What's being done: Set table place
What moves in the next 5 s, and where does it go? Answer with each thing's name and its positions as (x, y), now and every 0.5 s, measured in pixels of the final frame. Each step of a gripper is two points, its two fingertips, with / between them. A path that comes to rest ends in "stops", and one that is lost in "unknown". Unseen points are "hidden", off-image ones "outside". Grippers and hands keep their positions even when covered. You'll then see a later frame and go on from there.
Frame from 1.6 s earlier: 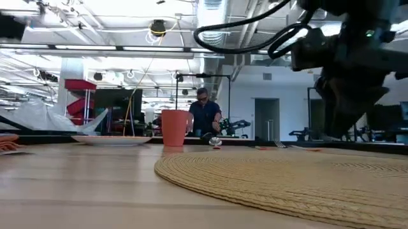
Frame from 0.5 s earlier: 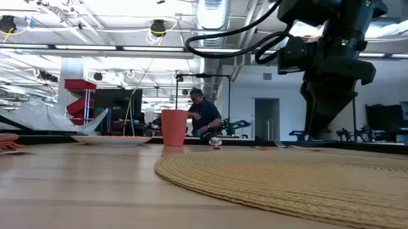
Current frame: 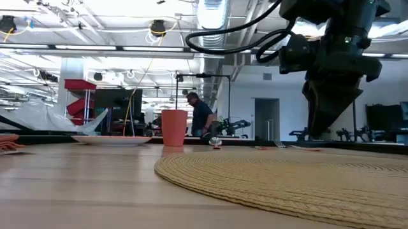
left gripper: outside outside outside outside outside outside outside outside (42, 107)/(46, 106) (167, 46)/(170, 45) (140, 45)/(142, 44)
right gripper: (309, 135)/(314, 137) (304, 134)/(309, 135) (302, 133)/(306, 134) (305, 132)/(309, 134) (310, 132)/(314, 133) (310, 132)/(314, 133) (308, 131)/(312, 132) (300, 131)/(303, 132) (298, 131)/(302, 132) (267, 104)/(271, 105) (274, 110)/(281, 110)

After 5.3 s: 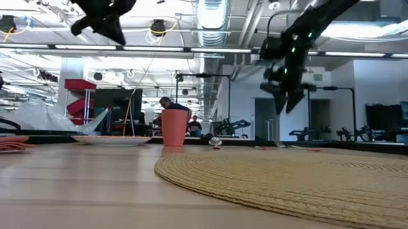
fork with orange handle: (298, 147) (298, 147) (298, 147) (294, 147) (289, 147) (283, 147) (283, 147) (282, 147) (278, 139) (248, 128) (179, 114)
left gripper: (123, 45)/(126, 44) (123, 46)/(126, 44) (122, 48)/(125, 47) (117, 51)/(120, 50) (111, 54)/(114, 53) (105, 57)/(108, 55) (102, 66)/(105, 65) (99, 76)/(102, 74) (95, 73)/(98, 72) (87, 69)/(91, 68) (73, 63)/(76, 62)
right gripper: (278, 114)/(288, 113) (286, 136)/(299, 135) (291, 146)/(302, 145) (292, 144)/(300, 142) (289, 135)/(296, 134) (285, 126)/(292, 125) (282, 138)/(289, 137) (280, 149)/(286, 149) (278, 141)/(283, 140) (250, 130)/(254, 130) (182, 113)/(186, 117)

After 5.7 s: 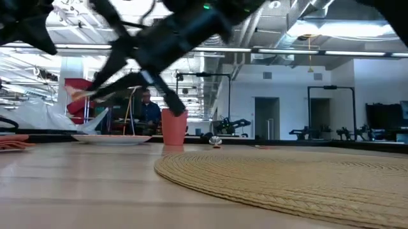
fork with orange handle: (83, 95) (58, 124) (85, 143) (99, 153) (94, 155) stops
left gripper: (54, 55)/(57, 53) (43, 60)/(46, 58) (42, 65)/(46, 63) (47, 69)/(51, 67) (63, 60)/(67, 58) (60, 72)/(64, 71) (74, 102)/(78, 102) (123, 113)/(127, 113) (149, 111)/(153, 110) (153, 110)/(157, 109) (139, 115)/(144, 113)
right gripper: (87, 90)/(90, 99) (63, 118)/(69, 126) (87, 138)/(93, 144) (101, 123)/(112, 131) outside outside outside outside outside outside outside

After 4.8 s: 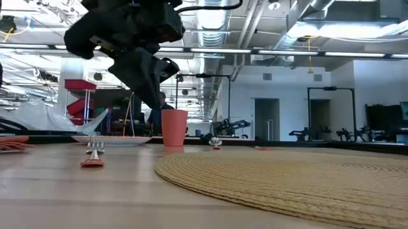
fork with orange handle: (94, 155) (94, 155) (94, 155) (94, 155) (94, 155) (78, 148) (14, 116) hidden hidden hidden hidden
left gripper: (156, 110)/(160, 109) (113, 121)/(120, 119) (91, 124)/(118, 124) (76, 138)/(109, 137) (79, 157)/(106, 153) (74, 148)/(80, 147) (20, 111)/(25, 110) outside outside outside outside

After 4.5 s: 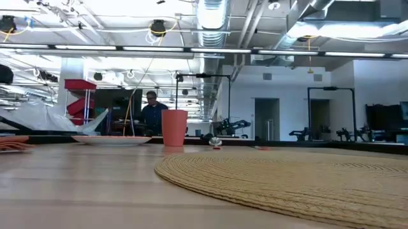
knife with orange handle: (262, 148) (262, 148) (262, 148) (262, 148) (262, 148) (262, 148) (262, 148) (262, 148) (263, 148) (267, 148) (276, 149)
round woven placemat: (306, 181) (306, 181) (306, 181) (306, 181) (306, 181) (306, 181) (306, 181) (306, 181) (306, 181) (304, 182) (298, 185)
left gripper: outside outside outside outside (50, 91)/(70, 89) (129, 83)/(133, 81) (135, 85)/(143, 82) (134, 97)/(149, 93) (136, 99)/(151, 94) (138, 99)/(154, 91) (175, 93)/(188, 78)
right gripper: outside outside outside outside outside (273, 49)/(291, 50) (259, 102)/(275, 103) (246, 133)/(262, 135) (250, 148)/(264, 148) (264, 148)/(269, 148) (278, 137)/(282, 137)

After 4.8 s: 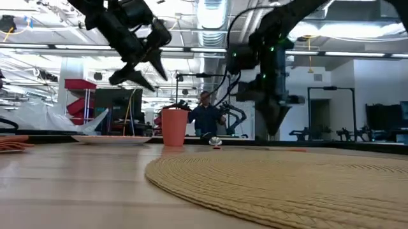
knife with orange handle: (276, 149) (276, 149) (276, 149) (276, 149) (277, 149) (282, 150) (293, 150) (303, 151) (308, 151) stops
left gripper: (154, 91)/(167, 80) (207, 95)/(220, 75) (237, 115)/(250, 97) (230, 147)/(240, 143) (224, 156)/(230, 155) (223, 155)/(229, 154) (222, 155)/(228, 154) (221, 155)/(227, 154) (222, 154)/(228, 154) (224, 154)/(230, 154) (226, 154)/(231, 153)
right gripper: (270, 135)/(273, 135) (289, 140)/(295, 139) (295, 142)/(305, 141) (281, 142)/(294, 141) (273, 145)/(285, 144) (278, 147)/(290, 147) (288, 142)/(296, 141) (298, 136)/(303, 136) (298, 135)/(302, 135) (293, 137)/(297, 137) (288, 139)/(292, 139)

